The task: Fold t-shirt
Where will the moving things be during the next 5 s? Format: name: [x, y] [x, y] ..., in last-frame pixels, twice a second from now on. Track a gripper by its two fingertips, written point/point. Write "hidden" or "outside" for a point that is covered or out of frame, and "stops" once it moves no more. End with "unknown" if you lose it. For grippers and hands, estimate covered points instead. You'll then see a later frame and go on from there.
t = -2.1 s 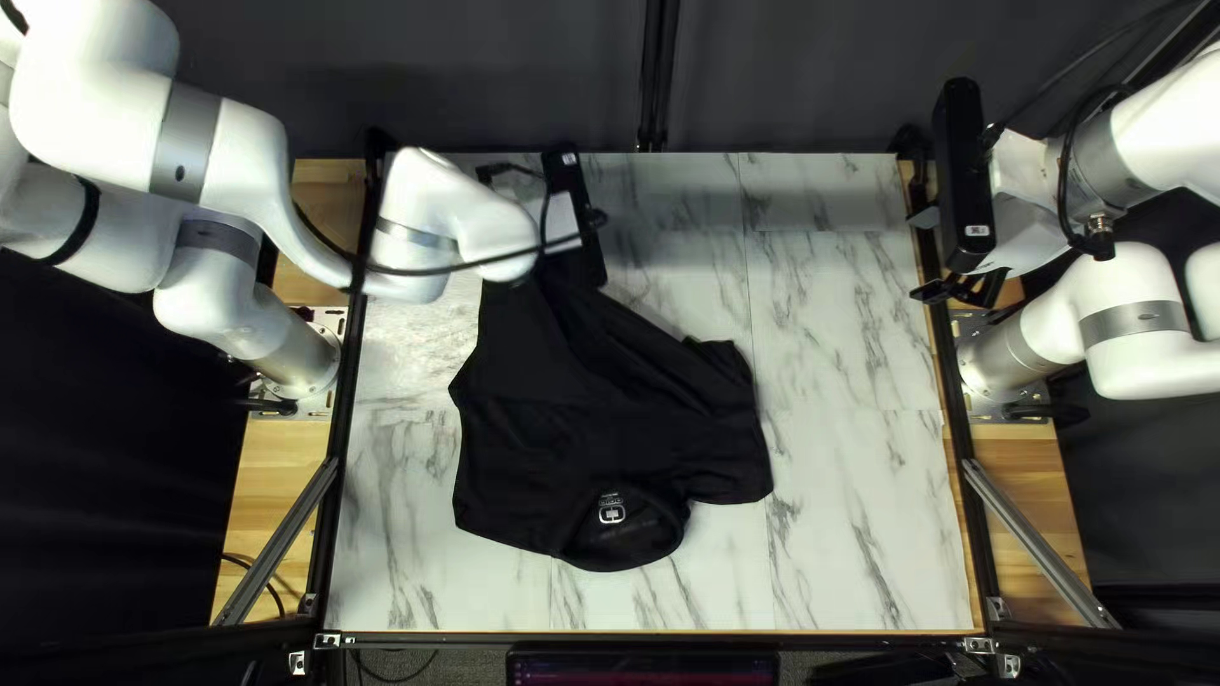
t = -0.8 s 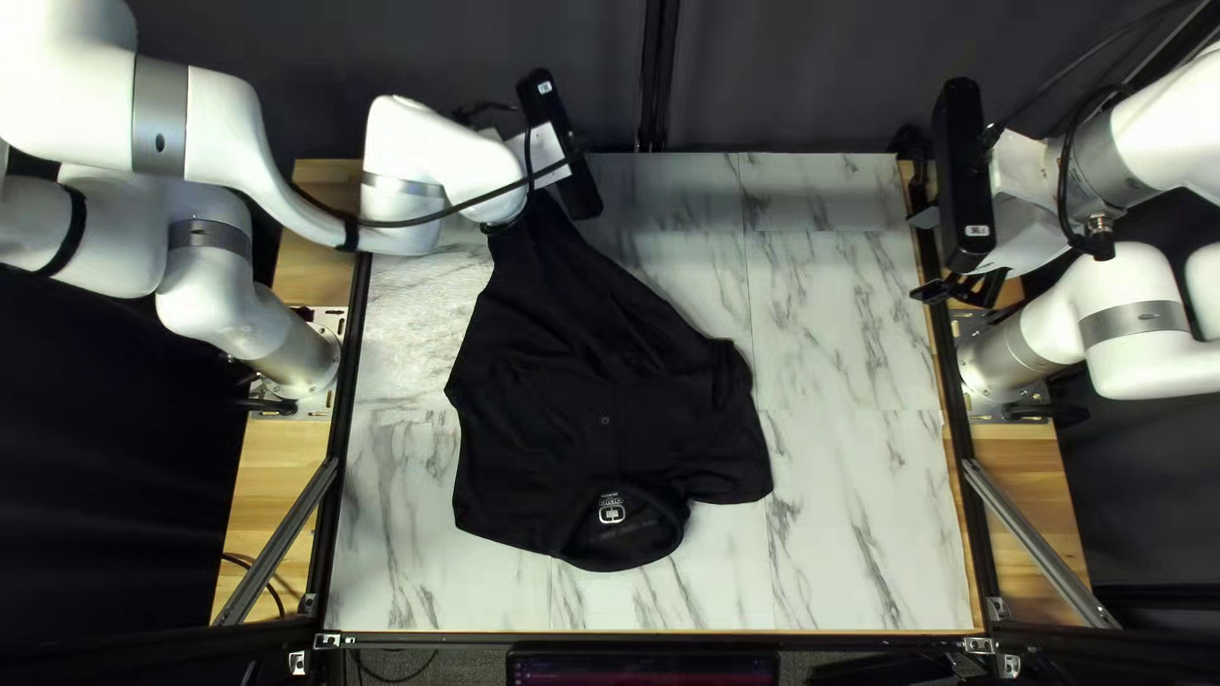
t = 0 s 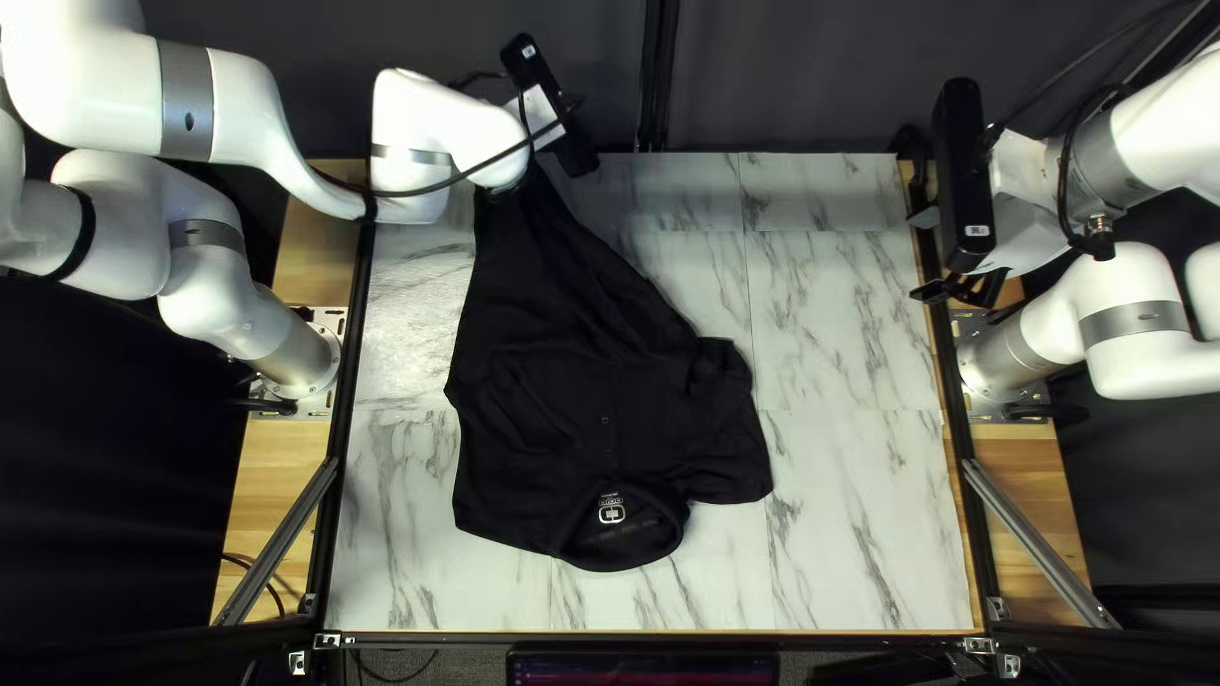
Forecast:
robot's left gripper: [486, 150]/[486, 150] [480, 137]/[480, 137] [479, 135]/[479, 135] [473, 131]/[473, 131] [466, 128]/[466, 128] [467, 138]/[468, 139] [445, 109]/[485, 162] [436, 131]/[477, 187] [395, 176]/[434, 241] [298, 165]/[326, 247] [278, 152]/[305, 240]

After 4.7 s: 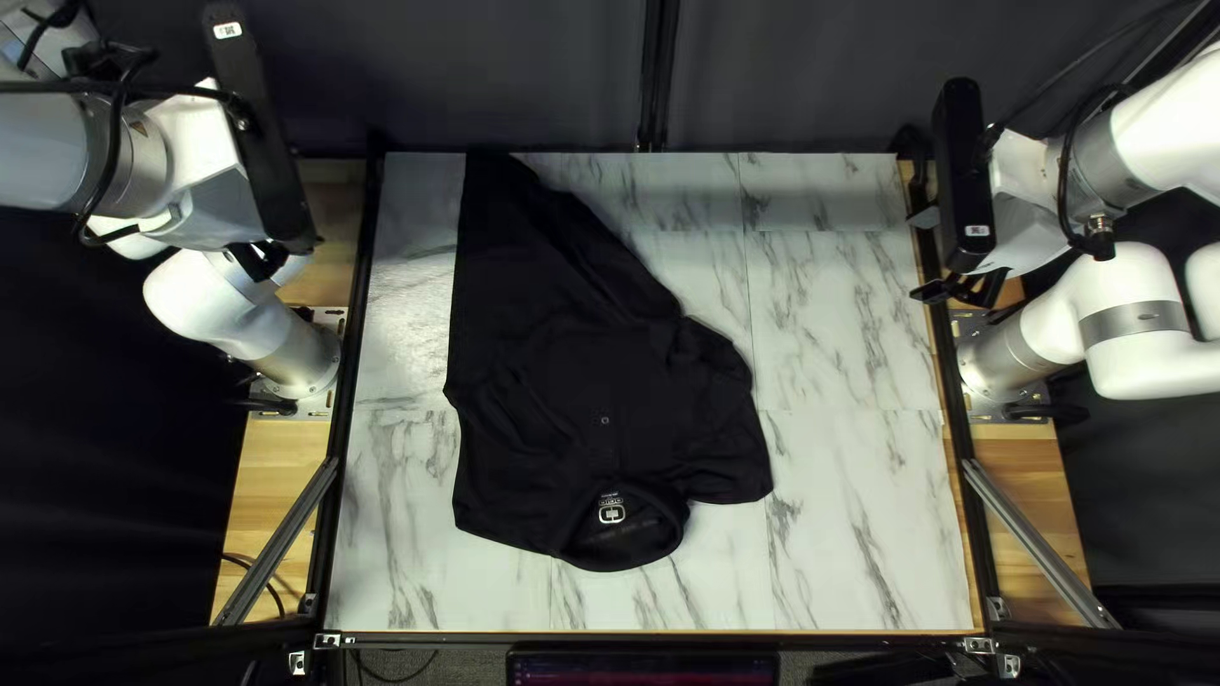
robot's right gripper: [924, 295]/[920, 221] [924, 295]/[920, 221] [924, 295]/[920, 221] [917, 298]/[913, 224] [804, 341]/[810, 277] [701, 370]/[727, 313] [679, 352]/[702, 300] [651, 337]/[673, 294] [668, 320]/[668, 320] [670, 307]/[670, 307] [654, 346]/[673, 294]

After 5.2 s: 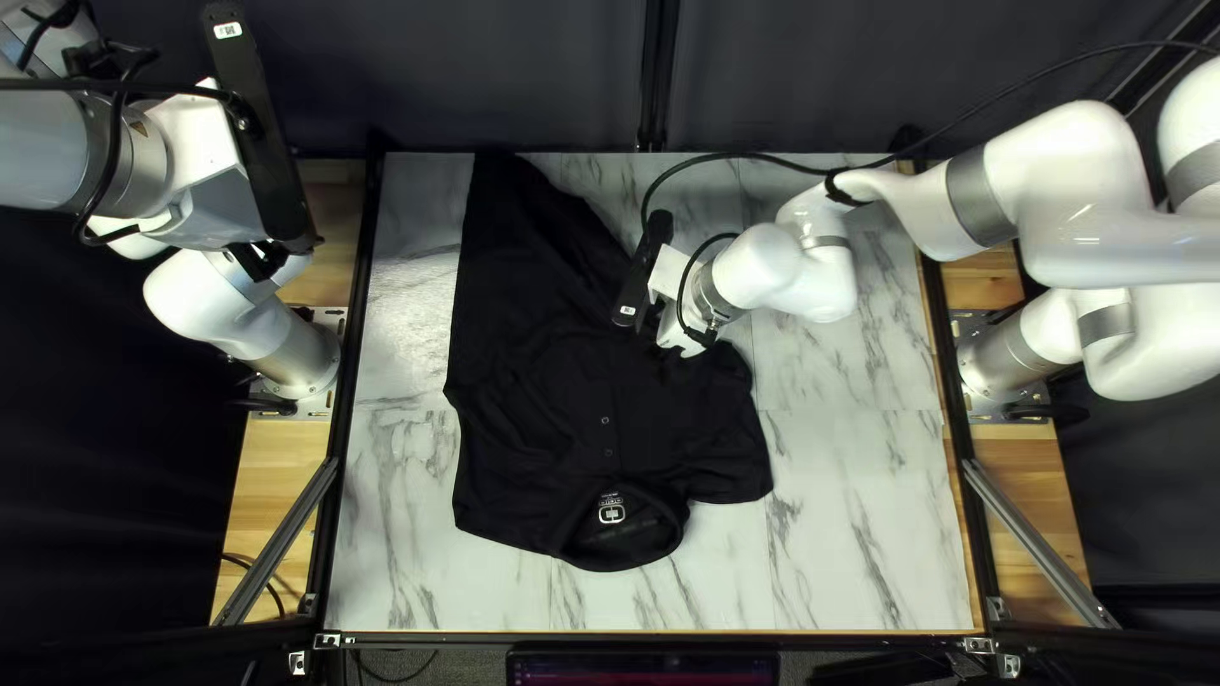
black polo t-shirt: [585, 373] [585, 373] [585, 373] [586, 373] [590, 370] [595, 365] [599, 360] [600, 354] stops
robot's right gripper: [651, 357]/[668, 305] [656, 335]/[660, 324] [661, 325]/[661, 325] [661, 319]/[661, 319] [697, 274]/[697, 274] [707, 254]/[707, 254] [711, 199]/[711, 199] [710, 173]/[710, 173] [732, 172]/[732, 172] [728, 194]/[746, 136] [758, 258]/[769, 192]

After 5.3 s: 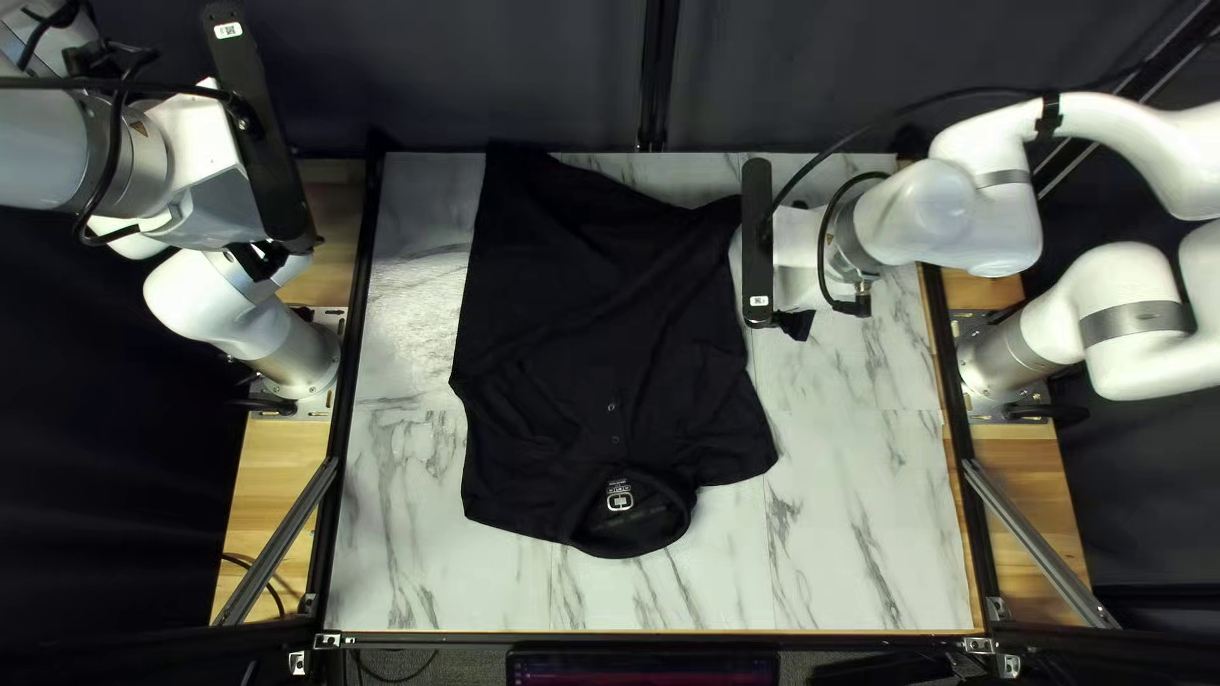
black polo t-shirt: [604, 349] [604, 349] [604, 349] [604, 349] [604, 349] [604, 349] [606, 354] [613, 372] [617, 381] stops
robot's left gripper: [278, 152]/[305, 240] [296, 174]/[320, 263] [444, 368]/[449, 452] [473, 418]/[472, 498] [494, 428]/[487, 506] [517, 466]/[507, 541] [508, 463]/[498, 538] [504, 461]/[495, 536] [503, 458]/[494, 532] [501, 453]/[492, 528] [492, 448]/[484, 523]
robot's right gripper: [767, 318]/[767, 250] [766, 354]/[760, 285] [742, 472]/[725, 404] [736, 504]/[714, 438] [718, 526]/[688, 464] [712, 523]/[682, 465] [681, 502]/[681, 502] [682, 528]/[682, 528] [704, 586]/[671, 529] [716, 553]/[685, 493] [730, 414]/[704, 351]

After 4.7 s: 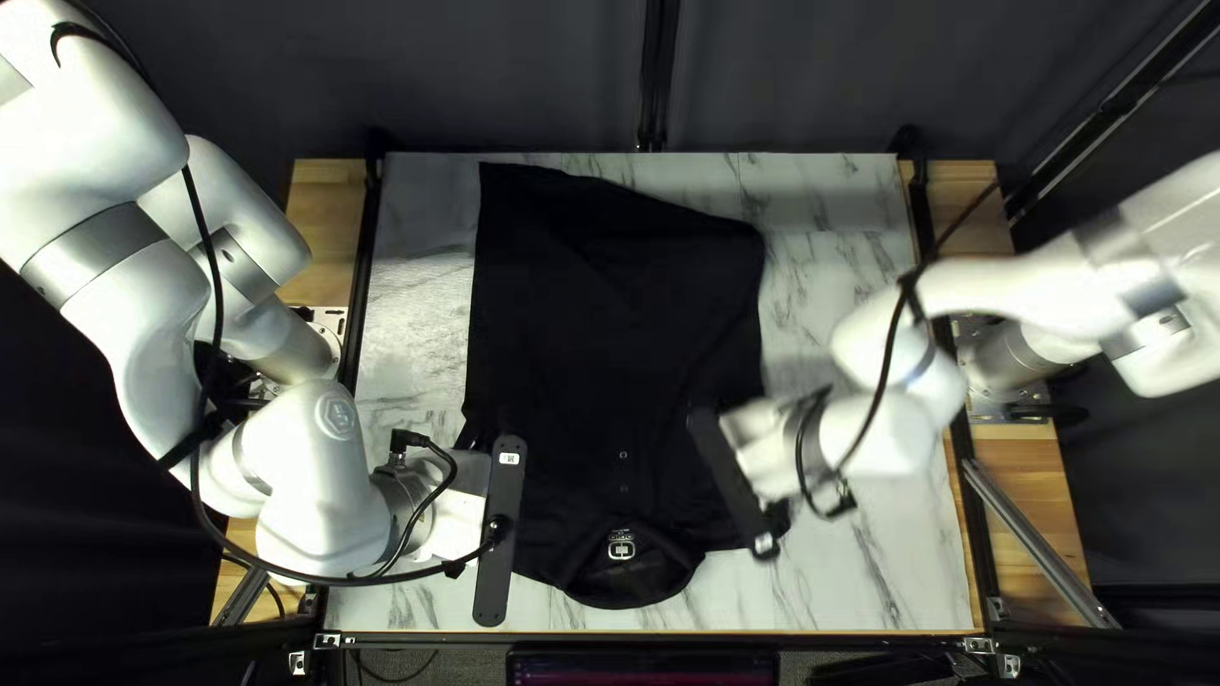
robot's left gripper: [500, 451]/[491, 525] [487, 444]/[479, 519] [489, 435]/[482, 509] [480, 407]/[474, 480] [478, 347]/[474, 419] [484, 330]/[481, 402] [489, 286]/[487, 357] [481, 236]/[480, 304] [470, 222]/[472, 288] [465, 219]/[467, 285] [364, 147]/[367, 226]
robot's right gripper: [726, 502]/[695, 441] [729, 367]/[706, 303] [734, 360]/[710, 299] [755, 296]/[734, 236] [762, 286]/[739, 228] [768, 269]/[746, 210] [781, 247]/[758, 191] [784, 237]/[761, 181] stops

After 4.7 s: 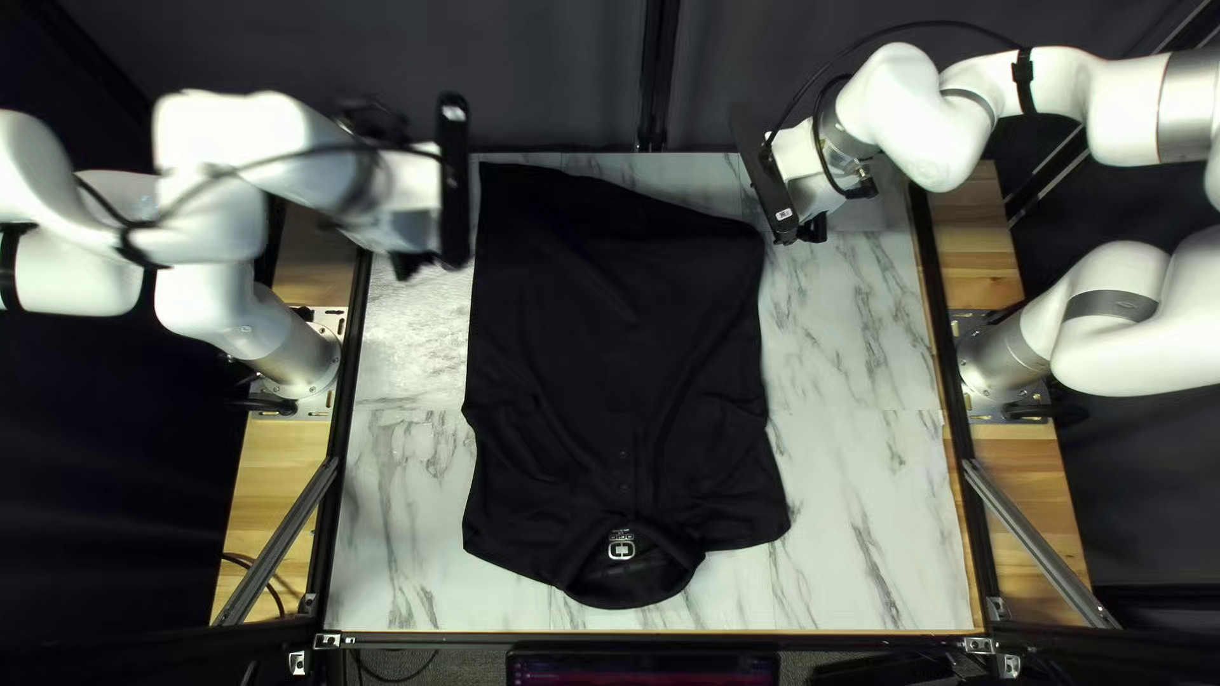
black polo t-shirt: [618, 383] [618, 383] [618, 383] [618, 383] [618, 384] [618, 384] [618, 385] [618, 390] [618, 395] [618, 400] [619, 409]
robot's left gripper: [438, 195]/[441, 264] [329, 140]/[331, 222] stops
robot's right gripper: [784, 237]/[761, 181] [784, 237]/[761, 181] [784, 235]/[761, 180] [750, 251]/[737, 197] [737, 256]/[730, 219] [729, 240]/[729, 240] [726, 249]/[726, 249] [718, 272]/[718, 272] [710, 300]/[710, 300] [712, 315]/[712, 315] [704, 344]/[704, 344]

